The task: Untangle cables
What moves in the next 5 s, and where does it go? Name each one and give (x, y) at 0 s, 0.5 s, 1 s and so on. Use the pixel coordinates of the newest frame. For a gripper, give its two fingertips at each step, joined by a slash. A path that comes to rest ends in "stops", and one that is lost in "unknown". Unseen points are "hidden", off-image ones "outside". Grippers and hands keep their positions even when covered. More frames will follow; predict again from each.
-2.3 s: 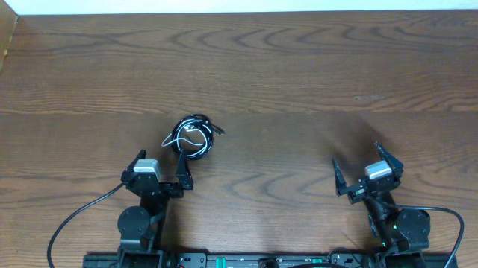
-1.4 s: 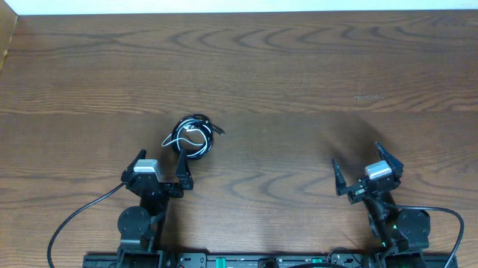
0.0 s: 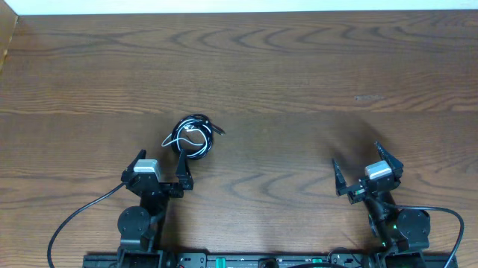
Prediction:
robot's right gripper: (333, 160)/(373, 145) (333, 160)/(373, 145) (333, 160)/(373, 145) (333, 160)/(373, 145) (333, 160)/(373, 145) (328, 161)/(368, 142) (339, 167)/(384, 142) (339, 172)/(382, 148) (336, 145)/(379, 122) (335, 140)/(378, 117) (326, 134)/(364, 112)

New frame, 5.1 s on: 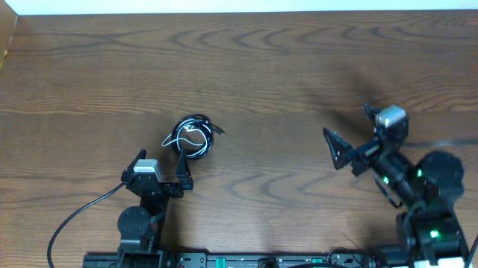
robot's right gripper: (324, 129)/(360, 108) (316, 117)/(349, 103) (315, 117)/(345, 105) (316, 96)/(344, 87) (310, 113)/(340, 109) (311, 113)/(341, 109) (311, 118)/(342, 118) (314, 116)/(339, 116) (292, 132)/(296, 131) (257, 138)/(274, 134) (208, 155)/(229, 142)

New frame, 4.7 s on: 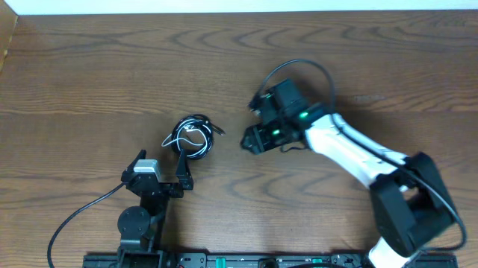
black cable: (194, 136) (194, 136) (194, 136) (188, 144) (200, 139) (206, 138) stops
white cable: (189, 138) (189, 138) (189, 138) (186, 148) (199, 142) (204, 141) stops
robot's right gripper: (239, 146)/(254, 141) (200, 154)/(224, 140) (200, 152)/(216, 143) (211, 146)/(211, 146) (224, 142)/(224, 142) (229, 139)/(229, 139) (229, 139)/(229, 139) (229, 141)/(229, 141) (220, 150)/(233, 147) (231, 140)/(233, 139) (223, 146)/(231, 144)

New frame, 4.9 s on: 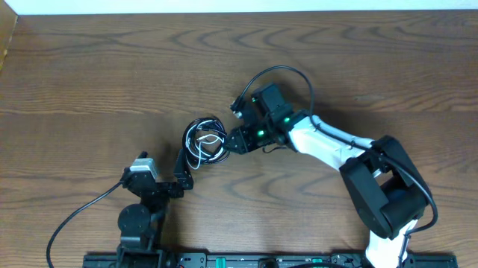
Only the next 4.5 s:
black cable: (206, 140) (207, 140) (207, 139) (208, 140) (210, 140) (212, 140) (214, 141) stops
white cable: (204, 144) (204, 144) (204, 145) (206, 145) (208, 145) (210, 146) stops
robot's left gripper: (149, 153)/(185, 152) (168, 136)/(201, 132) (177, 132)/(208, 125) (191, 136)/(199, 134) (205, 138)/(206, 138) (205, 138)/(206, 137) (199, 139)/(206, 136) (200, 147)/(206, 144) (206, 144)/(207, 144) (209, 145)/(210, 144)
robot's right gripper: (224, 146)/(231, 144) (230, 148)/(237, 146) (235, 153)/(242, 152) (236, 155)/(244, 153) (239, 153)/(247, 151) (248, 141)/(253, 142) (220, 162)/(225, 159) (215, 160)/(223, 157) stops

